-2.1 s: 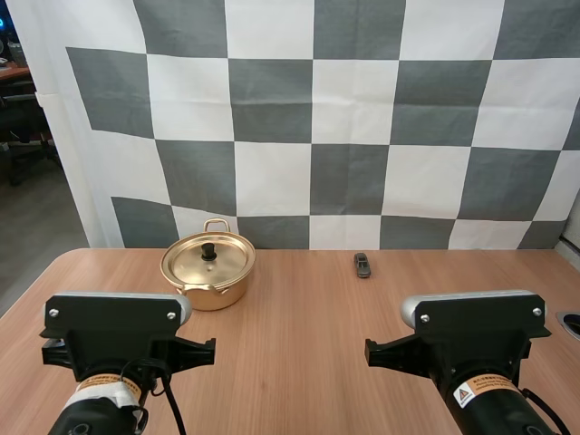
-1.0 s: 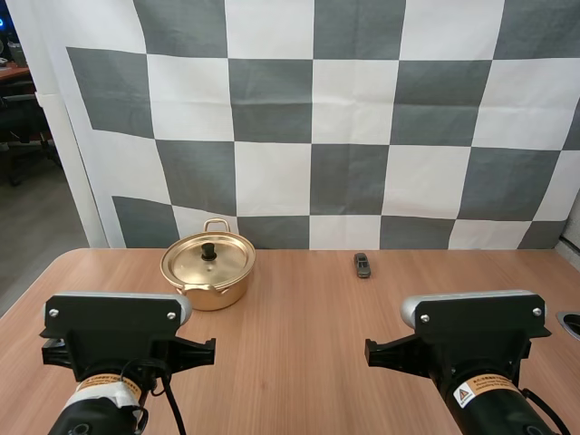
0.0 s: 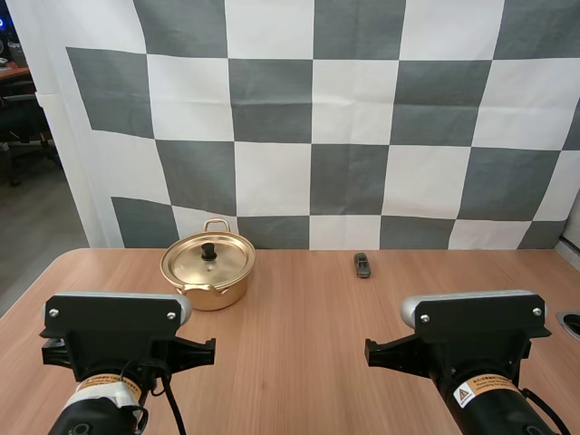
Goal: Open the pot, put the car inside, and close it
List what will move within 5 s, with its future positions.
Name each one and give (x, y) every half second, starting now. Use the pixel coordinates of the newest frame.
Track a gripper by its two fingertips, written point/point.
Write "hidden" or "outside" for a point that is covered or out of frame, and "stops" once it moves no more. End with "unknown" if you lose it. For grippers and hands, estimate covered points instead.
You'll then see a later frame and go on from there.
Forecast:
robot's left gripper: (153, 313)/(153, 313) (154, 312)/(154, 312) (154, 263)/(154, 263) (130, 102)/(130, 102) (108, 48)/(108, 48) (139, 64)/(139, 64) (156, 120)/(156, 120) (186, 226)/(186, 226) (167, 212)/(193, 223) (183, 212)/(222, 227) (191, 230)/(226, 244)
robot's right gripper: (419, 310)/(419, 310) (419, 310)/(419, 310) (433, 272)/(433, 272) (464, 143)/(465, 143) (436, 100)/(437, 100) (434, 109)/(434, 109) (410, 106)/(410, 106) (408, 152)/(408, 152) stops

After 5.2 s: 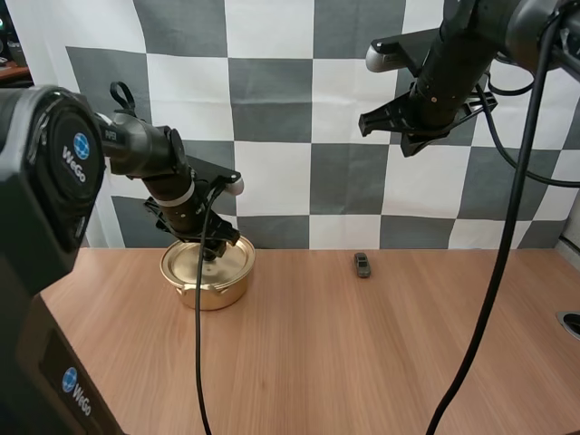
gold pot lid with black knob: (208, 259) (208, 259) (208, 259) (209, 259) (203, 262) (199, 261) (199, 255) (192, 159) (183, 125) (175, 92) (173, 85)
robot's left gripper: (190, 239)/(224, 253) (192, 245)/(224, 260) (196, 233)/(228, 248) (200, 252)/(232, 266) (199, 263)/(221, 272) (201, 247)/(214, 252) (201, 238)/(214, 243) (190, 136)/(206, 141) (166, 66)/(190, 73) (162, 57)/(187, 65) (162, 57)/(186, 65)
robot's right gripper: (409, 150)/(409, 150) (409, 150)/(409, 150) (409, 150)/(409, 150) (409, 150)/(409, 150) (409, 150)/(409, 150) (409, 150)/(409, 150) (409, 150)/(409, 150) (401, 187)/(401, 187) (383, 224)/(383, 224) (358, 239)/(369, 235) (338, 237)/(369, 219)

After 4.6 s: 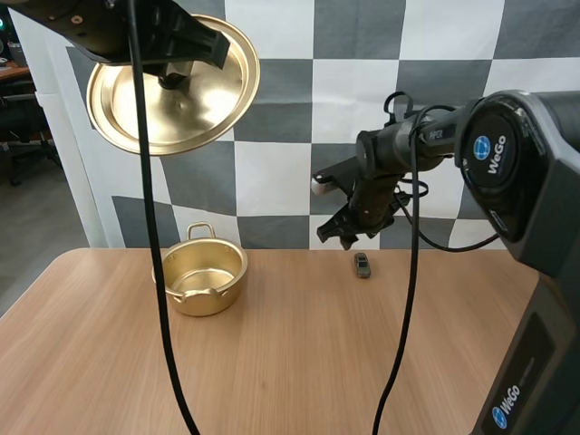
gold pot lid with black knob: (173, 85) (173, 85) (170, 85) (170, 86) (169, 86) (169, 86) (169, 86) (169, 86) (165, 77) (117, 54) (74, 39)
dark gray toy car: (362, 265) (362, 265) (362, 265) (362, 265) (362, 265) (362, 265) (364, 265) (371, 266) (361, 229) (299, 230) (237, 234)
robot's left gripper: (162, 57)/(186, 65) (162, 57)/(186, 65) (160, 58)/(185, 66) (159, 58)/(184, 66) (159, 58)/(184, 66) (159, 58)/(184, 66) (159, 58)/(184, 66) (159, 58)/(184, 66) (158, 54)/(183, 62) outside/(104, 1) outside
robot's right gripper: (343, 246)/(369, 234) (343, 244)/(374, 224) (343, 263)/(376, 250) (353, 257)/(386, 246) (347, 261)/(379, 252) (345, 269)/(376, 261) (345, 273)/(376, 265) (365, 271)/(379, 268) (353, 229)/(368, 226) (278, 221)/(290, 216) (225, 236)/(238, 227)

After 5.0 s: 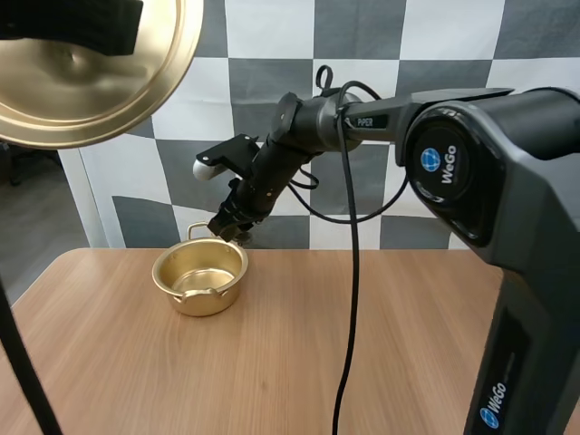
gold pot lid with black knob: (74, 39) (72, 40) (62, 40) (58, 40) (57, 42) (58, 41) (59, 41) (60, 41) (73, 69) (86, 97) (120, 141)
dark gray toy car: (237, 234) (227, 238) (198, 264) (200, 267) (199, 269) (200, 272) (201, 276) stops
robot's left gripper: outside outside outside outside outside outside outside outside outside outside (132, 139)/(154, 149)
robot's right gripper: (225, 236)/(238, 227) (216, 245)/(229, 237) (188, 267)/(200, 257) (189, 272)/(201, 262) (187, 275)/(198, 265) (191, 280)/(202, 270) (190, 279)/(204, 269) (187, 283)/(207, 265) (177, 253)/(202, 232) (227, 155)/(257, 133) (375, 24)/outside

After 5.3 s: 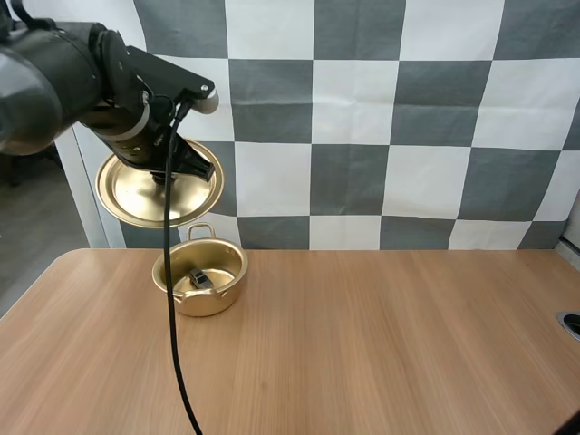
gold pot lid with black knob: (159, 182) (179, 222) (187, 242) (193, 254) (196, 260) (198, 264) stops
robot's left gripper: (159, 162)/(176, 170) (181, 205)/(195, 211) (187, 228)/(200, 234) (194, 241)/(208, 246) (198, 250)/(211, 254) (198, 251)/(211, 255) (197, 251)/(213, 256) (186, 248)/(219, 262) (184, 230)/(218, 243) (174, 166)/(210, 184) (146, 70)/(147, 70)

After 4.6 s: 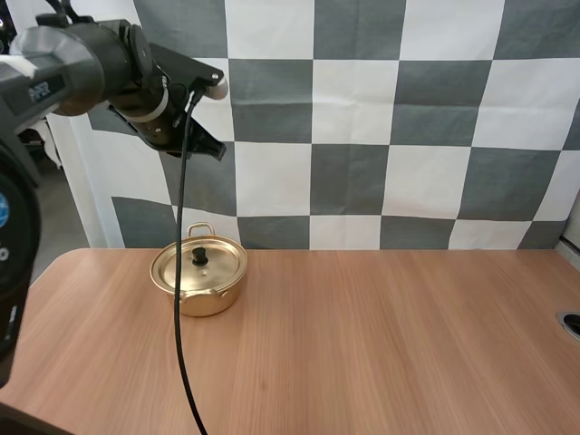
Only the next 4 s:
robot's left gripper: (182, 149)/(191, 153) (134, 49)/(134, 49) (86, 39)/(86, 39) (97, 73)/(97, 73) (117, 171)/(118, 171) (167, 310)/(167, 310) stops
robot's right gripper: outside outside outside (447, 41)/(447, 41) (424, 180)/(424, 180) (421, 243)/(422, 243) (424, 273)/(424, 273) (413, 310)/(413, 310) (413, 310)/(413, 310)

